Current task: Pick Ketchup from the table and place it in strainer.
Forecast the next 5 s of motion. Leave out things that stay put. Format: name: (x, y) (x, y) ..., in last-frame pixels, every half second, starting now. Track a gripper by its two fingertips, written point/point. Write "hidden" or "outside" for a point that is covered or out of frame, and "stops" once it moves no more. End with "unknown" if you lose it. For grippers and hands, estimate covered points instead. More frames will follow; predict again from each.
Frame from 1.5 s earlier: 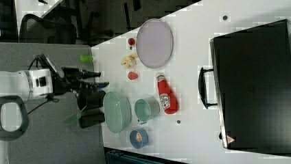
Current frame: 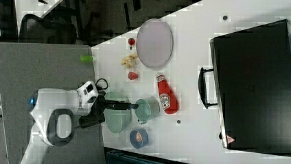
red ketchup bottle: (167, 95) (167, 95) (167, 95) (166, 95) (165, 94) (157, 95) (123, 99) (94, 106) (97, 117) (111, 116) (117, 116)
black robot gripper: (138, 106)/(130, 106) (151, 103)/(143, 102) (165, 100)/(156, 99) (170, 98)/(161, 98) (170, 97)/(162, 97) (163, 100)/(156, 99) (129, 105)/(123, 104) (100, 112)/(94, 112) (102, 124)/(97, 123) (112, 121)/(108, 120) (115, 117)/(111, 113)

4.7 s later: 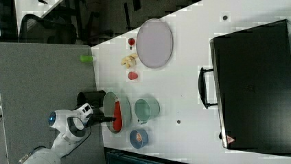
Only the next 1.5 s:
black robot gripper: (116, 119)/(112, 118) (114, 115)/(109, 110) (112, 111)/(106, 101) (110, 108)/(103, 92)

